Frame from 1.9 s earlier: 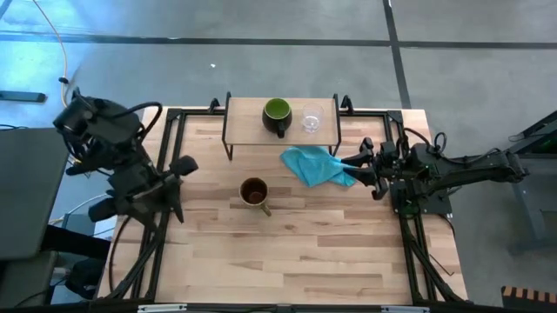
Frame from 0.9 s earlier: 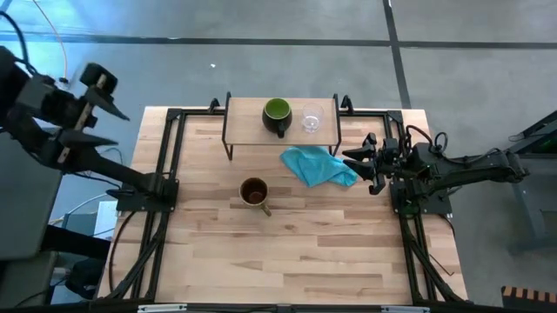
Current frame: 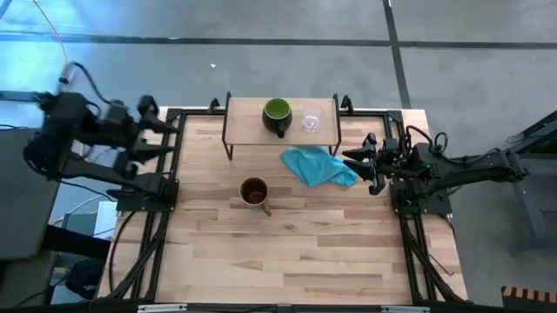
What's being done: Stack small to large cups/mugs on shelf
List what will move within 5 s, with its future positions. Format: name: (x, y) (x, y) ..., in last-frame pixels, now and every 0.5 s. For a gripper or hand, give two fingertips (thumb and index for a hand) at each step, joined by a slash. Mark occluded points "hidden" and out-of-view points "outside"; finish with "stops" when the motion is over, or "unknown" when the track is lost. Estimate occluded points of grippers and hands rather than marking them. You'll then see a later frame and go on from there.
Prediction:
robot's left gripper: (182, 129)/(178, 145) (214, 151)/(210, 164) (233, 169)/(232, 179) (245, 176)/(248, 184) (245, 175)/(250, 183) (239, 174)/(245, 181) (243, 179)/(247, 184) (245, 179)/(249, 185) (246, 179)/(250, 184) (244, 179)/(248, 184) (245, 183)/(249, 189)
robot's right gripper: (343, 160)/(342, 153) (342, 161)/(342, 154) (341, 163)/(340, 156) (340, 165)/(339, 158) (339, 165)/(339, 158) (339, 165)/(339, 158) (338, 166)/(338, 159) (333, 169)/(333, 162) stops

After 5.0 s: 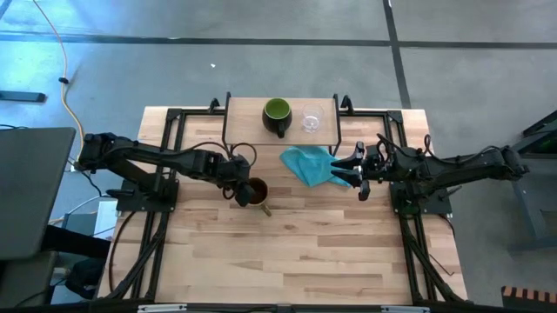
tan ceramic mug: (254, 194) (254, 194) (253, 196) (251, 200) (252, 201) (254, 202) (253, 203) (253, 203) (253, 203) (251, 188) (250, 169)
bystander's hand: outside outside outside outside outside outside (334, 5)/(339, 9) (290, 8)/(294, 12) (228, 4)/(232, 7) outside outside
robot's left gripper: (245, 183)/(249, 189) (244, 184)/(249, 189) (241, 185)/(246, 190) (242, 186)/(245, 190) (243, 187)/(244, 189) (247, 187)/(249, 188) (247, 190)/(249, 192) (248, 191)/(248, 192) (248, 191)/(249, 192) (246, 176)/(246, 177) (244, 155)/(245, 156)

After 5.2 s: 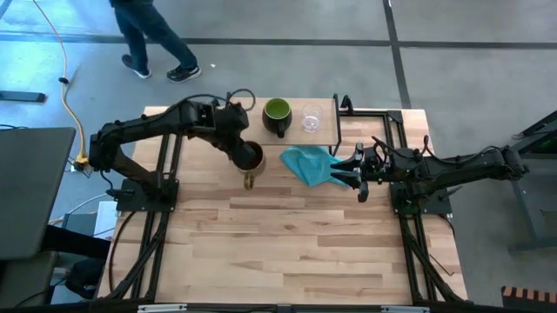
tan ceramic mug: (250, 162) (245, 142) (243, 132) (242, 120) (242, 118) stops
robot's left gripper: (243, 147)/(243, 148) (236, 127)/(237, 128) (239, 116)/(240, 117) (235, 104)/(236, 105) (234, 99)/(235, 99) (239, 101)/(240, 102) (236, 99)/(237, 99) (237, 99)/(237, 99) stops

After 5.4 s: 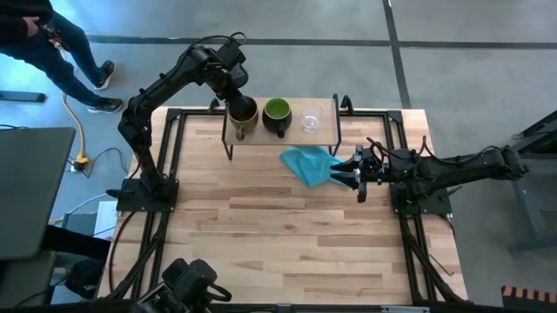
bystander's hand: (39, 18)/(37, 28) (39, 20)/(37, 29) (41, 20)/(40, 30) (38, 18)/(38, 28) (33, 16)/(35, 25) (28, 14)/(32, 23) (18, 6)/(21, 12) (9, 2)/(13, 6) (12, 9)/(17, 13) stops

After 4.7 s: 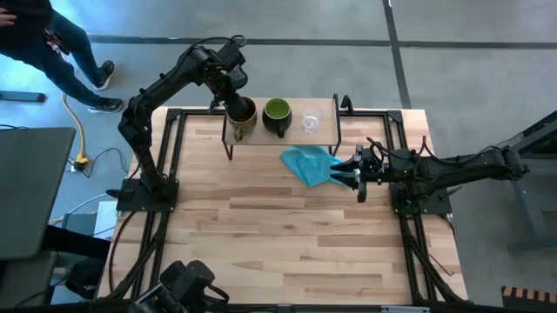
bystander's hand: (8, 10)/(17, 17) (14, 6)/(21, 11) (20, 1)/(26, 5) outside outside outside outside outside outside outside (6, 10)/(13, 15)

